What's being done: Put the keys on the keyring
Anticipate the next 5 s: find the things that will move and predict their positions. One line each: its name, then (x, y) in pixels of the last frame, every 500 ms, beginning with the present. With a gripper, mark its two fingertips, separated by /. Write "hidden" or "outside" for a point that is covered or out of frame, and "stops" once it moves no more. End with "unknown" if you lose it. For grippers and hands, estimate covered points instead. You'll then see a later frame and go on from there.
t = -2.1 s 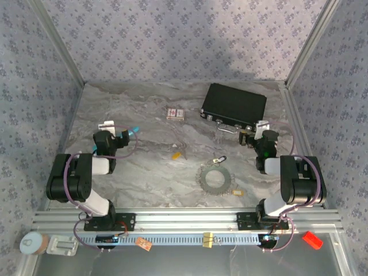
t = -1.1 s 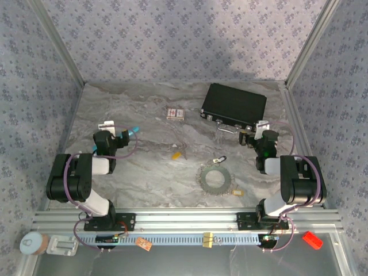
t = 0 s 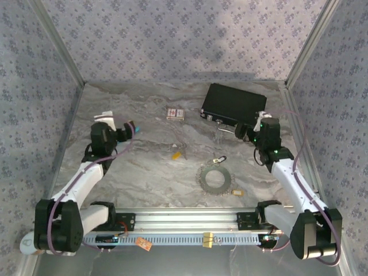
large metal keyring disc: (215, 179) (215, 179) (215, 179) (215, 179) (215, 179) (209, 177) (200, 174) (197, 172) stops
robot's left gripper: (110, 125)/(130, 122) (152, 146)/(170, 147) (162, 157)/(178, 157) (161, 157)/(178, 157) (160, 157)/(177, 156) (158, 156)/(174, 155) (152, 158)/(168, 157) (152, 158)/(168, 157) (158, 154)/(174, 155) stops
robot's right gripper: (239, 127)/(253, 130) (214, 155)/(220, 155) (204, 164)/(210, 164) (201, 168)/(205, 168) (203, 168)/(203, 167) (193, 163)/(193, 163) (184, 162)/(184, 162) (193, 161)/(196, 160) (218, 166)/(222, 168) (214, 165)/(217, 168) (213, 167)/(215, 168)

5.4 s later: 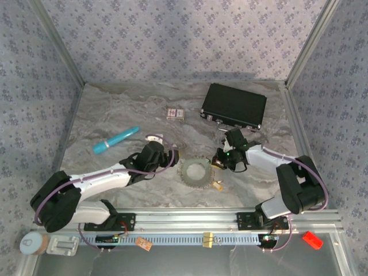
large metal keyring disc: (196, 172) (194, 167) (193, 163) (194, 166) (189, 172) (186, 175) stops
robot's left gripper: (159, 152)/(176, 153) (155, 143)/(171, 147) (171, 149)/(175, 156) (183, 161)/(185, 166) (184, 162)/(185, 168) (184, 163)/(185, 169) (184, 163)/(185, 168) (184, 166)/(184, 166) (184, 167)/(184, 167) stops
robot's right gripper: (212, 165)/(212, 165) (198, 153)/(198, 153) (192, 156)/(192, 155) (189, 160)/(189, 160) (187, 163)/(187, 163) (187, 163)/(187, 163) (184, 164)/(184, 164) (184, 166)/(184, 159) (191, 170)/(191, 163) (187, 170)/(187, 165) (186, 170)/(186, 166)

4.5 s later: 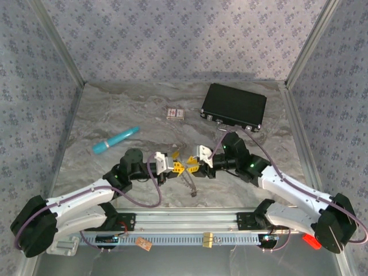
robot's left gripper: (184, 169)/(184, 169) (184, 169)/(184, 169) (183, 166)/(184, 169) (181, 164)/(182, 167) (183, 167)/(183, 167) (183, 167)/(183, 167) (183, 168)/(183, 168) (180, 161)/(182, 166) (181, 163)/(183, 167) (183, 166)/(183, 166) (184, 166)/(184, 166)

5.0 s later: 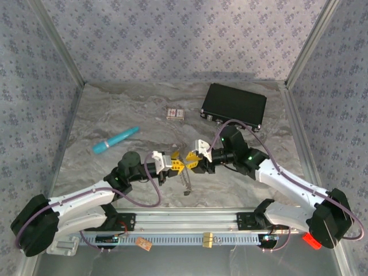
large metal keyring disc: (184, 175) (186, 175) (189, 174) (188, 174) (188, 174) (187, 173) (186, 171) (186, 164) stops
robot's left gripper: (184, 166)/(184, 166) (183, 162)/(184, 167) (181, 163)/(183, 167) (183, 166)/(183, 167) (183, 167)/(183, 167) (183, 166)/(183, 166) (182, 164)/(182, 164) (180, 160)/(180, 160) (179, 158)/(179, 158) stops
robot's right gripper: (186, 167)/(187, 160) (185, 165)/(185, 165) (186, 166)/(186, 165) (185, 167)/(185, 167) (192, 161)/(193, 154) (186, 171)/(186, 164) (187, 167)/(187, 160) (188, 168)/(191, 159) (185, 167)/(189, 160) (186, 163)/(186, 163) (187, 162)/(187, 162)

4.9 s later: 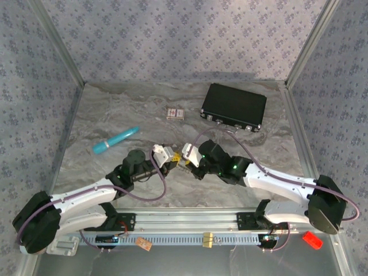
large metal keyring disc: (185, 164) (179, 165) (178, 163) (187, 161) (186, 165) (189, 166) (193, 172) (188, 173) (189, 171) stops
robot's left gripper: (180, 156)/(180, 156) (179, 153)/(179, 153) (181, 151)/(181, 151) (186, 154)/(186, 154) (188, 154)/(188, 154) (187, 150)/(189, 156) (187, 154)/(189, 160) (188, 164)/(188, 164) (187, 162)/(187, 162) (189, 159)/(189, 159) (186, 156)/(188, 161)
robot's right gripper: (186, 163)/(187, 162) (184, 162)/(185, 160) (191, 156)/(194, 149) (189, 155)/(190, 148) (190, 157)/(190, 155) (190, 157)/(190, 157) (191, 161)/(191, 161) (191, 165)/(191, 164) (193, 164)/(195, 157) (190, 162)/(191, 158) (189, 160)/(189, 160)

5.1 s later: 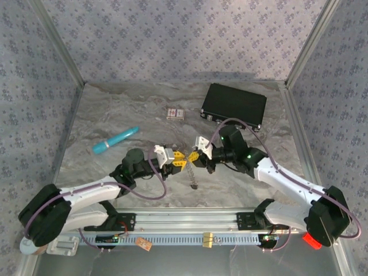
large metal keyring disc: (190, 169) (184, 172) (184, 174) (184, 174) (184, 177) (184, 176) (183, 175) (175, 171) (163, 166) (153, 161) (154, 160)
robot's left gripper: (185, 157)/(186, 162) (182, 162)/(183, 166) (183, 167)/(183, 167) (183, 166)/(183, 166) (183, 169)/(183, 169) (184, 171)/(184, 171) (183, 169)/(183, 169) (180, 167)/(180, 167) (160, 156)/(160, 156) (149, 154)/(149, 154) (149, 154)/(149, 154)
robot's right gripper: (189, 160)/(189, 160) (186, 165)/(186, 165) (184, 167)/(184, 165) (188, 169)/(188, 162) (185, 169)/(185, 165) (193, 170)/(194, 164) (192, 168)/(193, 162) (191, 168)/(192, 163) (186, 153)/(190, 148) (177, 146)/(183, 144) (173, 147)/(181, 145)

